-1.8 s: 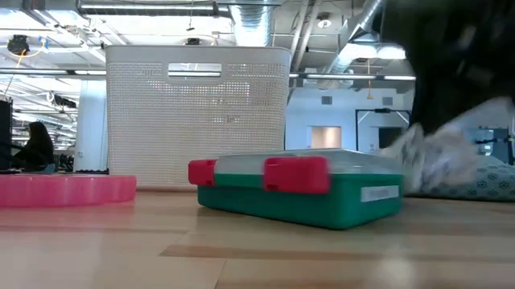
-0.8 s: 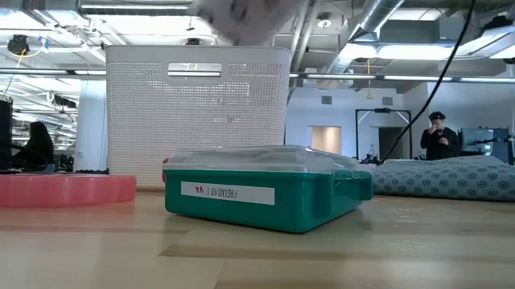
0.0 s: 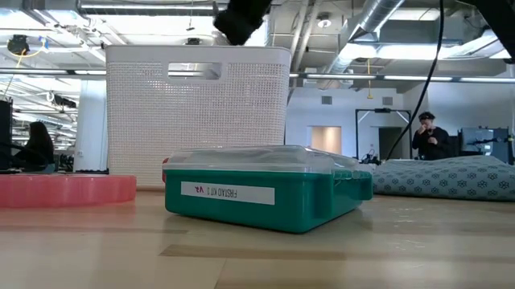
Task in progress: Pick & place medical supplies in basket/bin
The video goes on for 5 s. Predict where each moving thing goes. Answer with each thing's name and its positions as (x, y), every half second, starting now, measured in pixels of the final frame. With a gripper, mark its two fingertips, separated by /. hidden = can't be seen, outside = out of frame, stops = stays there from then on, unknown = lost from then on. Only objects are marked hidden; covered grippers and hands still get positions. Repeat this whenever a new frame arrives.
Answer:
green first aid kit with red latches: (268, 189) (268, 189) (268, 189) (268, 189) (268, 189) (268, 189) (270, 185) (275, 177) (274, 177) (262, 186) (252, 186)
robot's left gripper: outside outside outside outside outside outside (206, 134)/(215, 132) (209, 159)/(221, 158) (213, 183)/(225, 186) (233, 183)/(233, 183) (232, 135)/(232, 135)
robot's right gripper: (226, 51)/(226, 51) (240, 74)/(240, 74) (240, 98)/(244, 99) (238, 73)/(246, 75) (269, 1)/(274, 8) (303, 4)/(307, 10) (308, 17)/(311, 22) (314, 33)/(316, 36) (316, 37)/(317, 40) stops

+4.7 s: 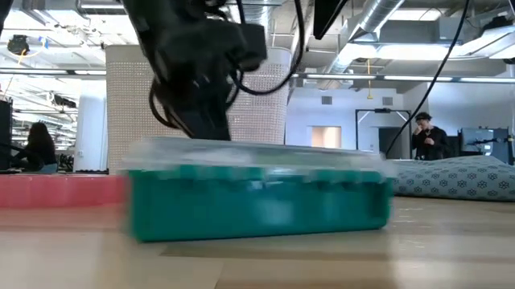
green first aid kit with red latches: (257, 190) (249, 183) (229, 181) (206, 181) (183, 181) (183, 181) (183, 181) (197, 181) (264, 187) (422, 204) (416, 200)
round pink pill organizer: (50, 190) (50, 190) (43, 189) (33, 188) (24, 187) stops
robot's left gripper: (229, 166)/(229, 166) (228, 135)/(228, 135) (229, 126)/(229, 126) (223, 23)/(223, 23) outside (161, 47)/(160, 47) (124, 3)/(124, 3) outside (129, 38)/(129, 38) (211, 91)/(211, 92) (239, 15)/(226, 7)
robot's right gripper: (316, 37)/(317, 40) (316, 37)/(317, 40) (316, 37)/(317, 40) (319, 28)/(319, 32) (327, 11)/(325, 17) outside (213, 32)/(215, 37) (177, 120)/(177, 120) (233, 175)/(233, 175) (380, 52)/(380, 52) outside

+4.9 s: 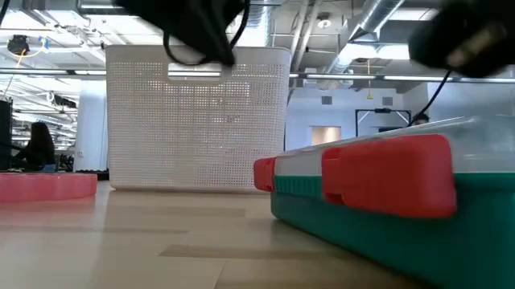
green first aid kit with red latches: (418, 201) (408, 200) (400, 198) (394, 197) (389, 197) (389, 196) (384, 193) (347, 191) (319, 186) (314, 179) hidden
robot's left gripper: (231, 63)/(222, 60) outside (270, 75)/(229, 83) (270, 107)/(238, 116) (273, 153)/(244, 165) (259, 171)/(231, 183) (252, 180)/(226, 193) (230, 189)/(203, 200) (204, 201)/(176, 210) (220, 192)/(218, 193) (210, 38)/(209, 38)
robot's right gripper: outside (472, 161)/(472, 161) (468, 143)/(468, 143) (471, 148)/(471, 148) (426, 139)/(426, 139) (421, 140)/(421, 140) (403, 141)/(403, 141) (319, 125)/(319, 125) (354, 115)/(354, 115) (372, 115)/(372, 115) (438, 110)/(438, 110)

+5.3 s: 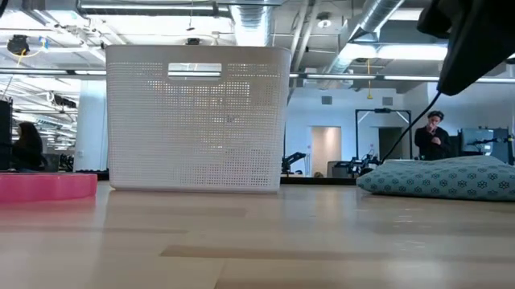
robot's left gripper: outside (235, 50)/(235, 50) (215, 122)/(215, 122) (212, 136)/(211, 137) (224, 126)/(223, 125) (220, 129)/(220, 128) (216, 127)/(215, 126) (208, 132)/(208, 132) (205, 137)/(202, 138) (201, 132)/(199, 134) (209, 103)/(205, 107)
robot's right gripper: (443, 97)/(443, 97) (432, 103)/(432, 103) (457, 106)/(457, 106) (453, 104)/(453, 104) (454, 104)/(454, 104) (457, 104)/(457, 104) stops

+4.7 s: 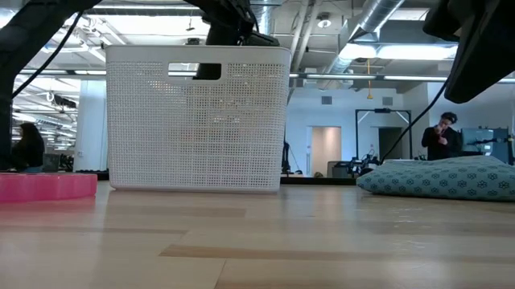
round pink pill organizer: (24, 187) (24, 187) (24, 187) (24, 187) (24, 187) (24, 187) (24, 187) (24, 187) (23, 186) (16, 190) (6, 197)
robot's left gripper: (194, 128)/(190, 130) (218, 94)/(215, 97) (220, 90)/(217, 93) (222, 76)/(217, 80) (217, 30)/(214, 35) outside outside (12, 161)/outside (21, 173)/outside (6, 181)/outside outside
robot's right gripper: (459, 103)/(459, 103) (467, 102)/(467, 102) (375, 78)/(375, 78) outside (316, 24)/(316, 24) (325, 1)/(325, 1) (338, 9)/(338, 9) (358, 42)/(358, 42) (363, 46)/(363, 46) stops

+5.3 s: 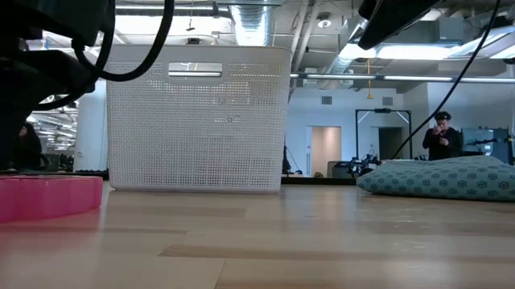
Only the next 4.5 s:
round pink pill organizer: (6, 198) (28, 200) (38, 199) (45, 198) (47, 197) (49, 197) (45, 195) (64, 136) hidden (223, 72)
robot's left gripper: outside (42, 171)/outside (49, 175)/outside (75, 172)/(16, 177) (68, 162)/(36, 163) (61, 178)/(35, 185) (42, 204)/(8, 216) (61, 190)/(37, 193) outside (228, 23)/(239, 21)
robot's right gripper: (363, 47)/(363, 47) (363, 47)/(363, 47) (363, 47)/(363, 47) (363, 47)/(363, 47) (377, 96)/(377, 96) (373, 91)/(373, 91) (372, 90)/(372, 90) (371, 89)/(371, 89) (368, 87)/(368, 87) (367, 85)/(367, 85)

